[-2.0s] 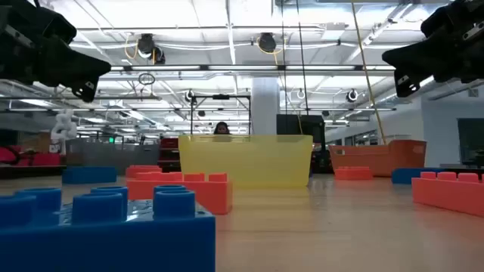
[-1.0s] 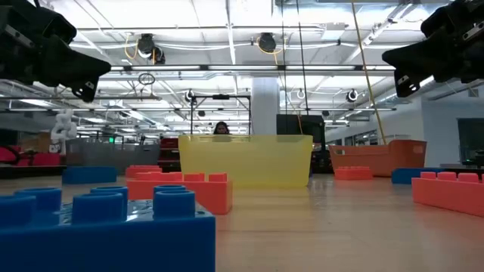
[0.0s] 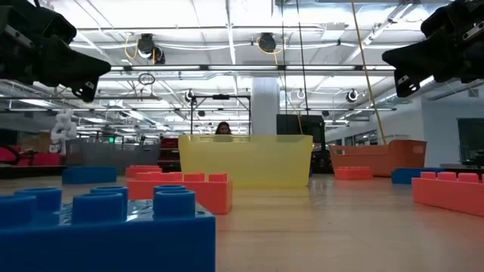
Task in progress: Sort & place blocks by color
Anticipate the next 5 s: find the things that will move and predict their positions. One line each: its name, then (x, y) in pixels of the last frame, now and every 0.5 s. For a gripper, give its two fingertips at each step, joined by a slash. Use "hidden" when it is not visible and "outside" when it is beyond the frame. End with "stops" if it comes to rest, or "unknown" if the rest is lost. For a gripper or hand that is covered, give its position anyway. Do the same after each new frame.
robot's left gripper: (109, 69)/(108, 68) (109, 69)/(108, 68) (113, 67)/(112, 66) (115, 53)/(114, 52) (125, 78)/(122, 74) (138, 79)/(134, 70) (146, 131)/(140, 133) (156, 145)/(148, 144) (138, 171)/(126, 177) (151, 161)/(139, 166) (156, 164)/(147, 168)
robot's right gripper: (386, 68)/(386, 68) (386, 68)/(386, 68) (386, 68)/(386, 68) (385, 55)/(385, 55) (385, 54)/(385, 54) (387, 27)/(387, 27) (384, 23)/(384, 23) (376, 33)/(376, 33) (371, 50)/(371, 50) (368, 72)/(368, 72) (367, 69)/(367, 69)

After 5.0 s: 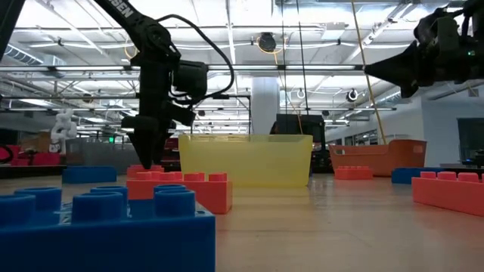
red building block: (145, 172) (137, 172) (137, 127) (130, 115) (131, 116) (129, 124) (120, 135) (125, 168) stops
robot's left gripper: (156, 164)/(147, 168) (146, 171)/(142, 175) (147, 118)/(147, 121) (133, 117)/(135, 120) (134, 118)/(137, 120) (131, 125)/(134, 128) (124, 136)/(127, 139) (113, 131)/(120, 139) (136, 114)/(144, 115) (123, 102)/(134, 101) (86, 107)/(102, 109)
robot's right gripper: (367, 69)/(367, 69) (367, 55)/(367, 55) (367, 51)/(367, 51) (366, 53)/(366, 53) (366, 53)/(366, 53) (366, 53)/(366, 53) (366, 53)/(366, 53) (367, 51)/(367, 51) (367, 50)/(367, 50) (367, 50)/(367, 50) (368, 42)/(368, 42)

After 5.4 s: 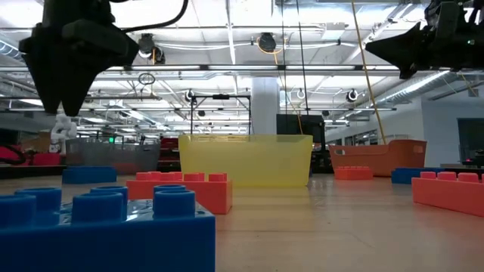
blue building block: (89, 175) (89, 175) (89, 175) (92, 175) (97, 175) (123, 145) (213, 90) (211, 159) (210, 172) stops
robot's left gripper: (49, 113)/(69, 116) (66, 127)/(86, 133) (77, 149)/(98, 155) (81, 184)/(101, 189) (90, 190)/(101, 191) (125, 150)/(134, 148) (212, 102)/(220, 97) (213, 124)/(231, 117) (258, 61)/(271, 50) (274, 50)/(279, 37) (236, 56)/(239, 42)
robot's right gripper: (367, 46)/(367, 46) (368, 42)/(368, 42) (367, 44)/(367, 44) (367, 46)/(367, 46) (367, 46)/(367, 46) (367, 45)/(367, 45) (367, 44)/(367, 44) (367, 44)/(367, 44) (368, 39)/(368, 39) (357, 47)/(358, 52) (326, 55)/(330, 56)

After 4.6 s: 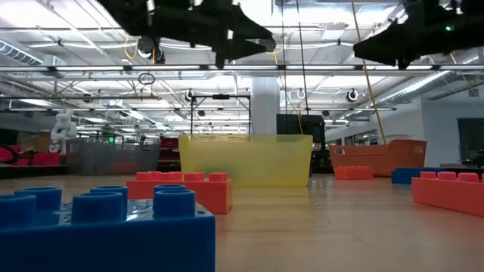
robot's left gripper: (264, 48)/(269, 35) (230, 57)/(232, 43) (209, 71)/(211, 57) (210, 66)/(212, 51) (211, 63)/(211, 47) (210, 68)/(210, 52) (211, 60)/(212, 44) (210, 65)/(211, 50) (209, 73)/(210, 59) (207, 78)/(209, 64) (207, 80)/(209, 67)
robot's right gripper: (352, 48)/(354, 53) (323, 68)/(326, 67) (338, 123)/(337, 122) (352, 135)/(347, 134) (391, 138)/(390, 139) (390, 137)/(391, 137) (322, 147)/(325, 147) (303, 158)/(306, 157) (301, 156)/(304, 154) (292, 160)/(296, 159) (299, 174)/(301, 171)

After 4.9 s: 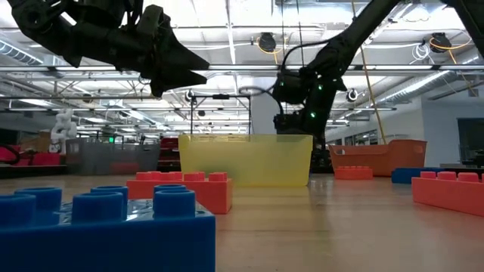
blue building block: hidden hidden hidden (267, 137) (264, 172) stops
green building block: hidden hidden hidden hidden hidden hidden hidden hidden hidden (239, 88) (247, 76)
robot's left gripper: (207, 80)/(209, 67) (206, 82)/(208, 69) (205, 87)/(208, 75) (204, 90)/(207, 78) (200, 98)/(208, 93) (210, 119)/(214, 119) (211, 149)/(212, 151) (213, 163)/(210, 168) (212, 164)/(211, 167) (225, 103)/(226, 103) (252, 62)/(253, 55)
robot's right gripper: (299, 176)/(302, 173) (299, 165)/(300, 163) (275, 90)/(274, 92) (272, 119)/(272, 122) (264, 112)/(264, 117) (288, 106)/(283, 112) (319, 96)/(312, 105) (325, 91)/(319, 101) (320, 88)/(315, 98) (303, 76)/(297, 78) (282, 44)/(274, 37)

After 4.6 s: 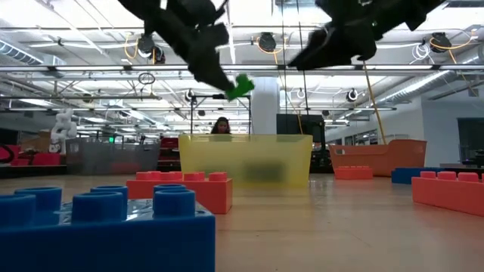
green building block: (239, 88) (248, 73) (258, 57) (264, 46) (259, 47) (257, 53) (259, 57) (261, 51) (262, 56) (284, 95) (330, 122)
robot's left gripper: (231, 91)/(231, 89) (253, 60)/(255, 52) (260, 49)/(261, 38) (250, 65)/(252, 59) (244, 61)/(246, 62) (247, 60)/(249, 63) (245, 62)/(247, 66) (250, 55)/(252, 59) (247, 61)/(249, 65) (226, 66)/(238, 75) (252, 57)/(264, 52)
robot's right gripper: (296, 64)/(288, 61) (281, 46)/(272, 39) (272, 42)/(265, 32) (265, 46)/(259, 40) (264, 45)/(259, 39) (257, 28)/(258, 20) (261, 42)/(259, 38) (262, 50)/(261, 46) (264, 55)/(263, 53) (288, 96)/(289, 92) (331, 120)/(334, 117)

